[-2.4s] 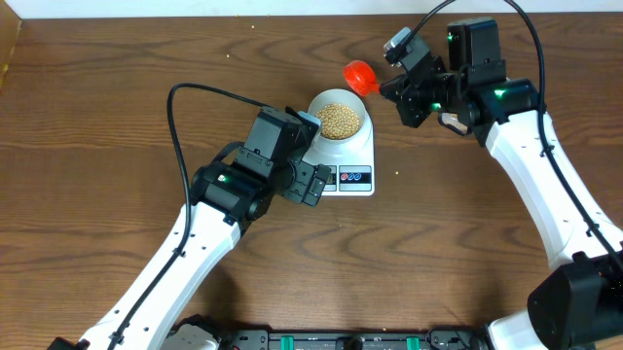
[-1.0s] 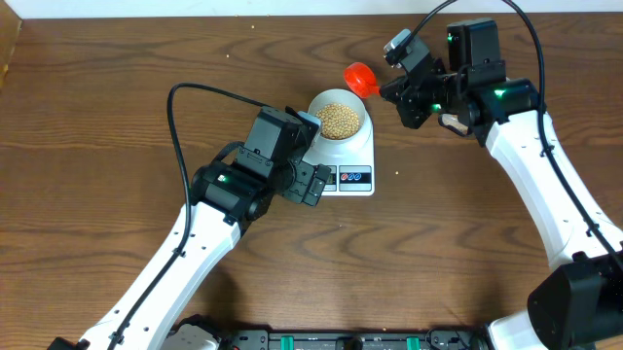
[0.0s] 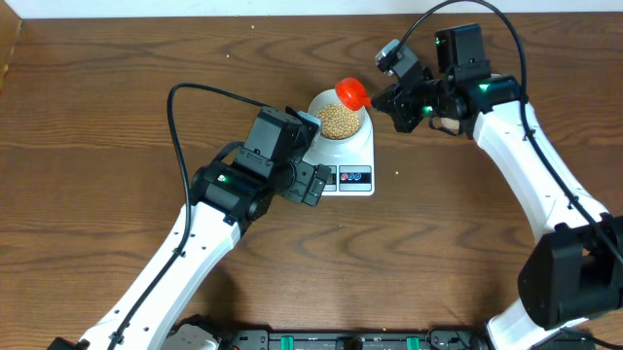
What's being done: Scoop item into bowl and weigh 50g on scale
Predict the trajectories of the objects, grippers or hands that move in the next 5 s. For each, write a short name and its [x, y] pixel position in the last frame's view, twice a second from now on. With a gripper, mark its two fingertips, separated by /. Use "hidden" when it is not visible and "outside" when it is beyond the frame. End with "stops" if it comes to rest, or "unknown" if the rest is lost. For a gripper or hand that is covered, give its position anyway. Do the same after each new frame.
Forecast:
red plastic measuring scoop: [359, 97] [353, 105] [346, 109] [346, 109] [346, 108] [346, 110] [346, 109] [346, 109] [347, 111] stops
robot's right gripper: [374, 103]/[374, 103] [366, 112]/[366, 112] [361, 113]/[361, 113] [361, 113]/[361, 113] [360, 112]/[360, 112] [359, 113]/[359, 113] [359, 113]/[359, 113] [359, 112]/[359, 112] [360, 114]/[360, 114] [359, 117]/[359, 117] [357, 120]/[357, 120]

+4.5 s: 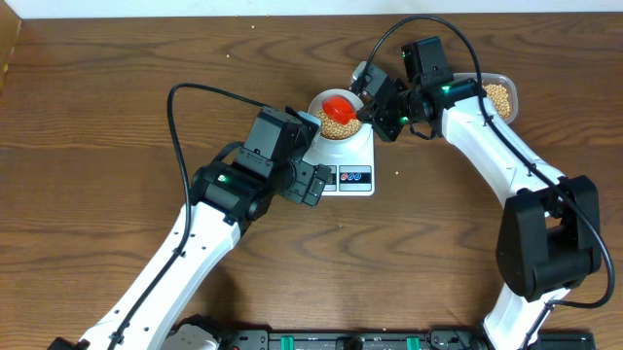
red plastic measuring scoop: [347, 112] [344, 115] [341, 118] [343, 116] [345, 113] [344, 112] [344, 111] [346, 109] [366, 101] [413, 87] [461, 74]
robot's right gripper: [359, 117]/[359, 117] [357, 120]/[357, 120] [355, 122]/[355, 122] [353, 123]/[353, 123] [361, 117]/[361, 117] [361, 115]/[361, 115] [361, 114]/[361, 114] [361, 114]/[361, 114] [383, 96]/[383, 96] [434, 77]/[434, 77] [484, 75]/[484, 75]

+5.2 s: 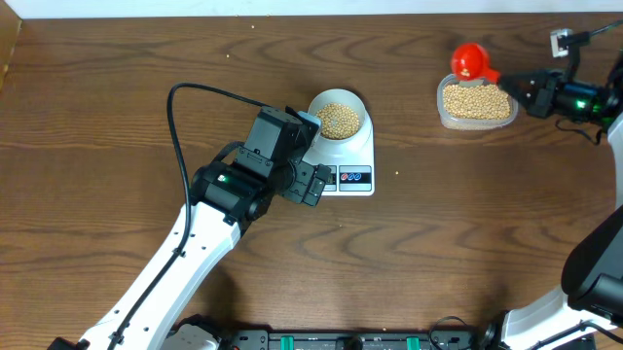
red plastic measuring scoop: [480, 68] [496, 76] [504, 82] hidden hidden hidden [481, 91] [468, 112] stops
robot's right gripper: [501, 81]/[501, 81] [513, 88]/[513, 88] [516, 92]/[516, 92] [512, 93]/[512, 93] [506, 85]/[506, 85] [503, 87]/[503, 87] [479, 96]/[479, 96] [456, 99]/[492, 121] [476, 113]/[516, 130] [476, 200]/[529, 204] [493, 221]/[558, 218]

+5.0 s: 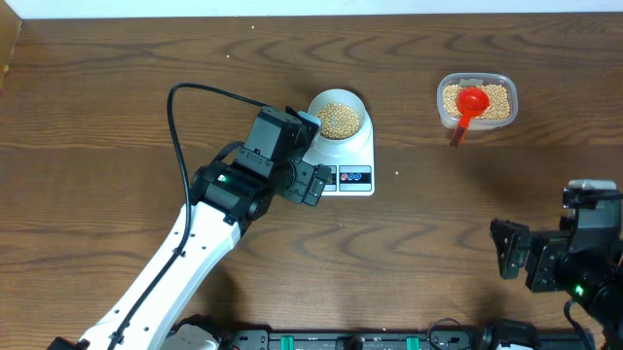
robot's left gripper: [279, 151]/[323, 174] [279, 151]/[323, 174] [279, 151]/[323, 174] [279, 151]/[323, 174] [279, 151]/[323, 174] [279, 151]/[323, 174] [279, 151]/[323, 174] [250, 139]/[298, 157] [198, 164]/[251, 174] [185, 189]/[237, 195] [180, 196]/[232, 199]
robot's right gripper: [493, 223]/[557, 222] [477, 198]/[540, 185] [449, 201]/[505, 183] stops

